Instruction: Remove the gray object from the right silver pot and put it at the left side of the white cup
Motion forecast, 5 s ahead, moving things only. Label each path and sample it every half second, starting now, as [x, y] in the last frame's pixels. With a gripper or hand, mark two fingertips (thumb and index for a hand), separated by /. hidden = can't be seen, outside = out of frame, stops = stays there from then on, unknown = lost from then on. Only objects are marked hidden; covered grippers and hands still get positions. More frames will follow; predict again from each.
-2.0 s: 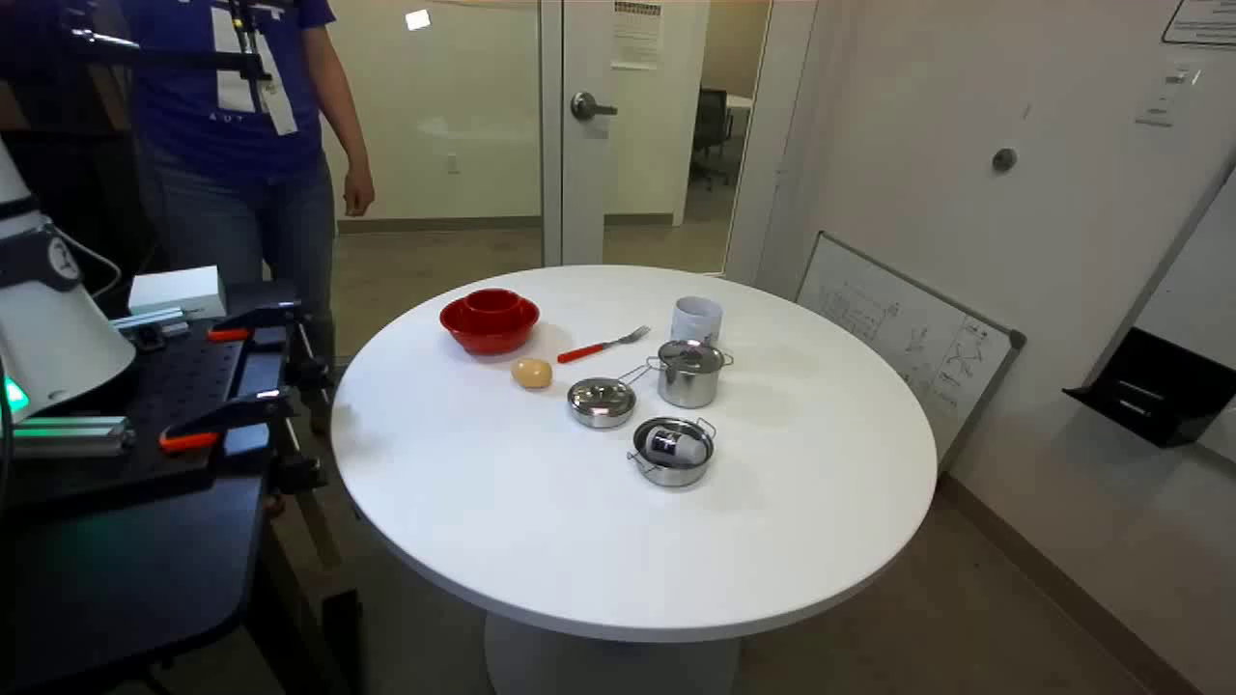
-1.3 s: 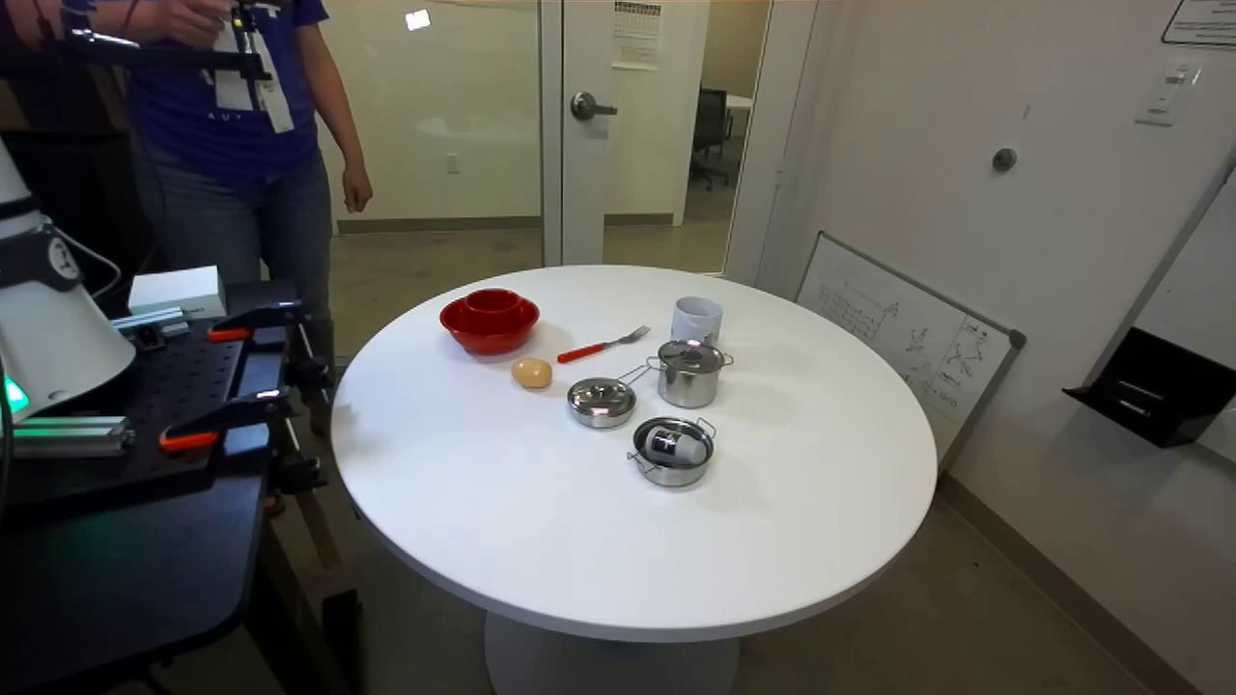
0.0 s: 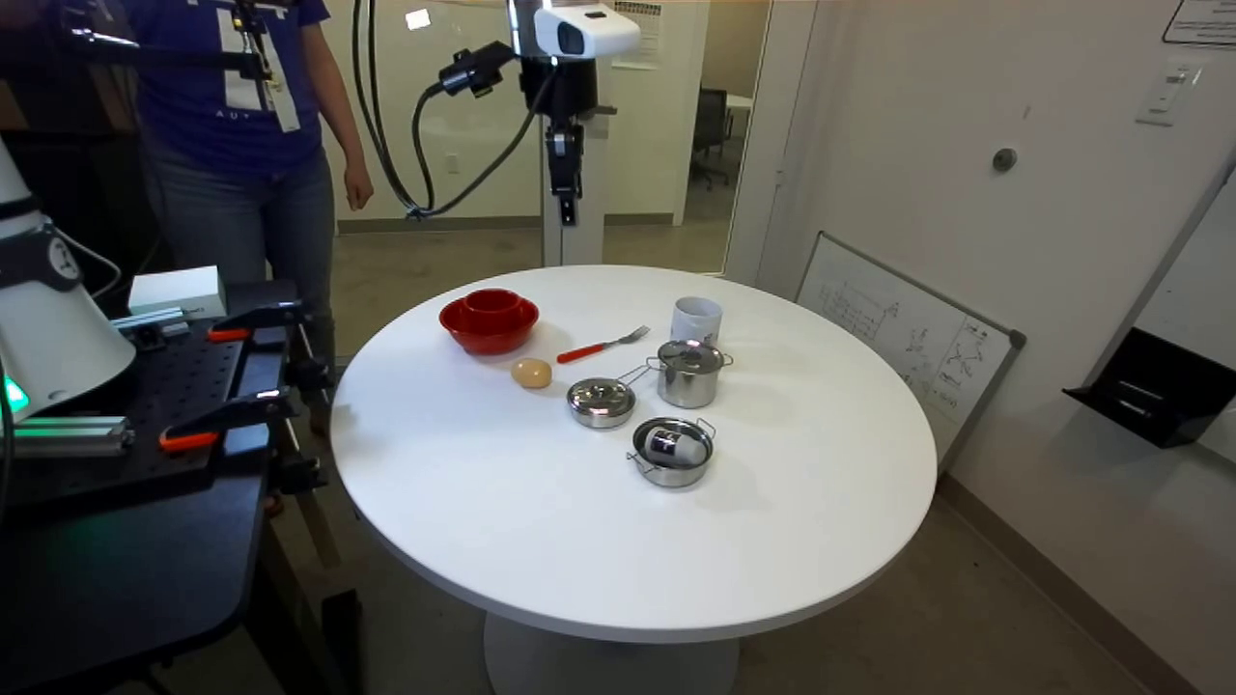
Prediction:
human hand on the left: outside outside [176, 31]/[195, 25] [184, 46]/[203, 44] [197, 71]/[215, 75] [205, 83]/[223, 91] [202, 101]/[227, 91] [198, 106]/[225, 92] [198, 107]/[225, 93] [202, 113]/[229, 100] [204, 115]/[231, 103]
gripper: [573, 228]/[576, 201] [587, 269]/[605, 241] [599, 309]/[627, 277] [612, 357]/[648, 324] [626, 396]/[660, 364] [646, 414]/[676, 385] [657, 427]/[688, 400] [656, 448]/[685, 425] [657, 458]/[685, 436] stops

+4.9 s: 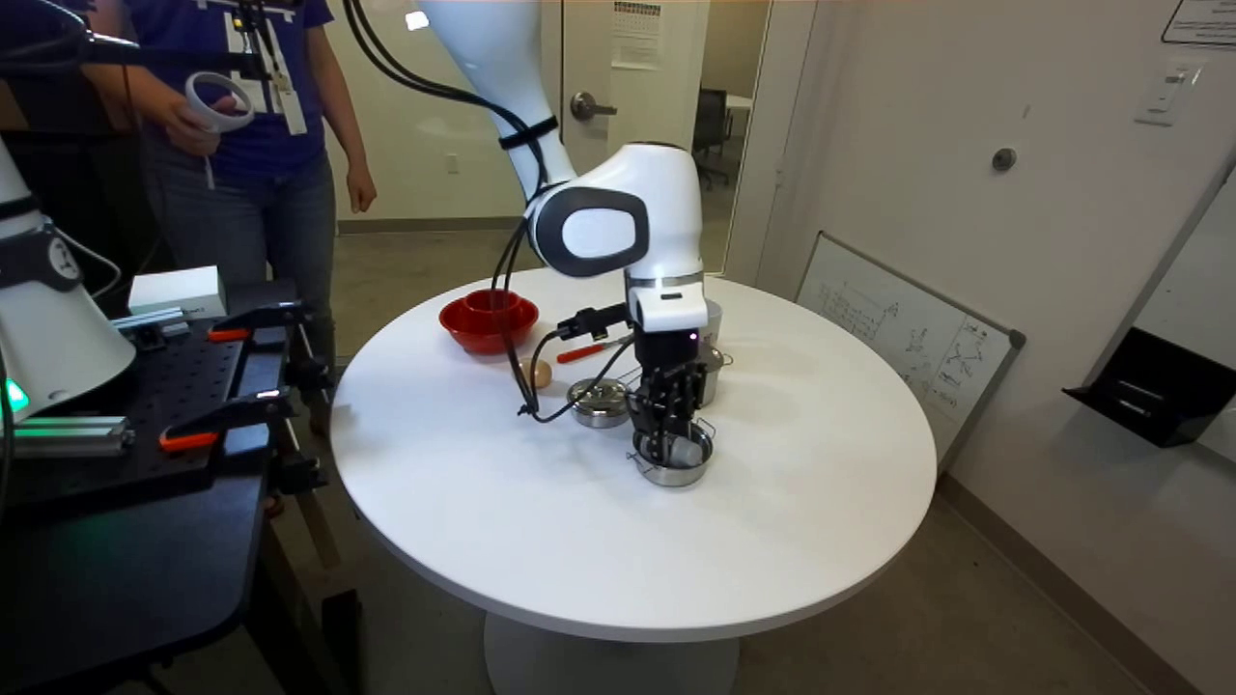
gray cylindrical object: [676, 448] [677, 445] [683, 419] [686, 348] [684, 264] [669, 222] [660, 207] [633, 186] [616, 214] [624, 251] [638, 251]
human hand on the left: [205, 116]/[232, 104] [189, 89]/[214, 79] [151, 11]/[166, 20] [139, 4]/[154, 12] outside outside [194, 3]/[207, 12] [238, 10]/[253, 22] [276, 24]/[294, 33] [289, 33]/[309, 41] [270, 27]/[290, 36]
gripper: [662, 459]/[683, 444] [666, 455]/[684, 442] [680, 428]/[697, 416] [680, 358]/[694, 347] [686, 262]/[688, 252] [673, 224]/[668, 215] [663, 215]/[655, 205] [642, 176]/[628, 167] [617, 228]/[600, 219] [631, 256]/[613, 250] [645, 247]/[627, 241]

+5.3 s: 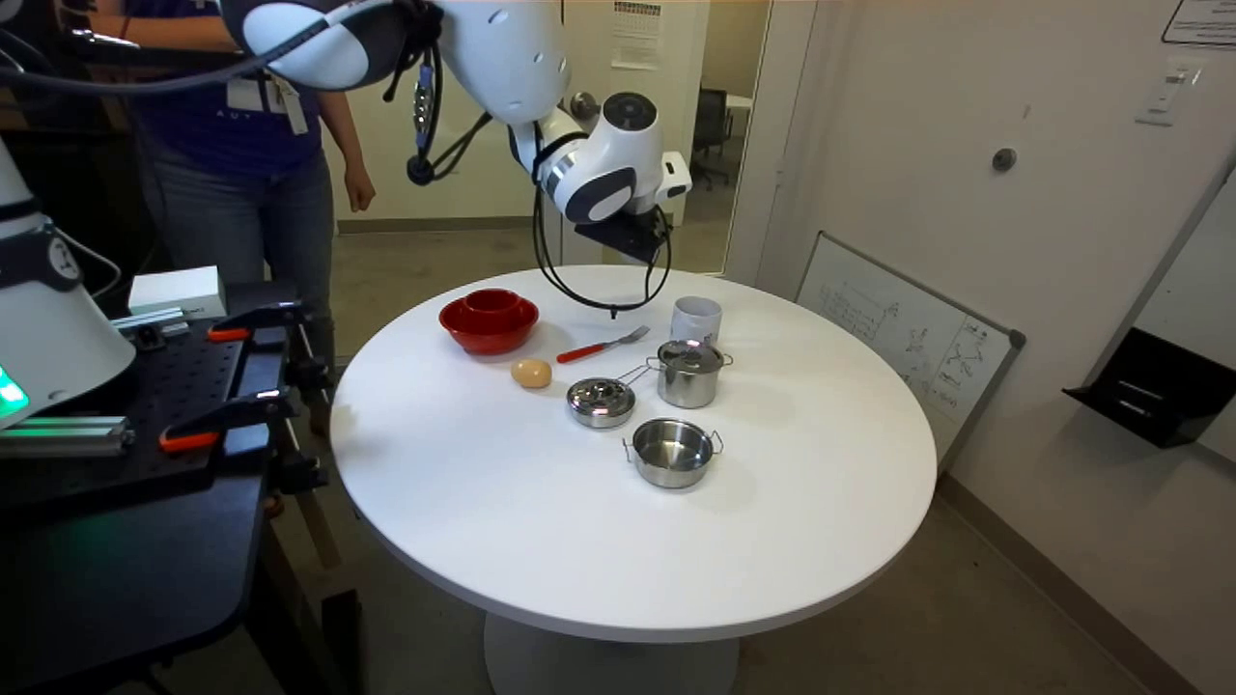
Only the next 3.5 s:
gray cylindrical object: [647, 251] [643, 266] [638, 282] [640, 292] [643, 301] [645, 305] stops
human hand on the left: [257, 23]/[278, 33] [269, 32]/[290, 41] [281, 40]/[302, 50] [291, 42]/[313, 52] [296, 48]/[316, 59] outside outside outside
gripper: [647, 250]/[629, 242] [651, 263]/[633, 255] [646, 285]/[629, 279] [650, 292]/[631, 289] [650, 302]/[632, 298] [657, 307]/[629, 302] [665, 310]/[625, 302] [690, 272]/[649, 266]

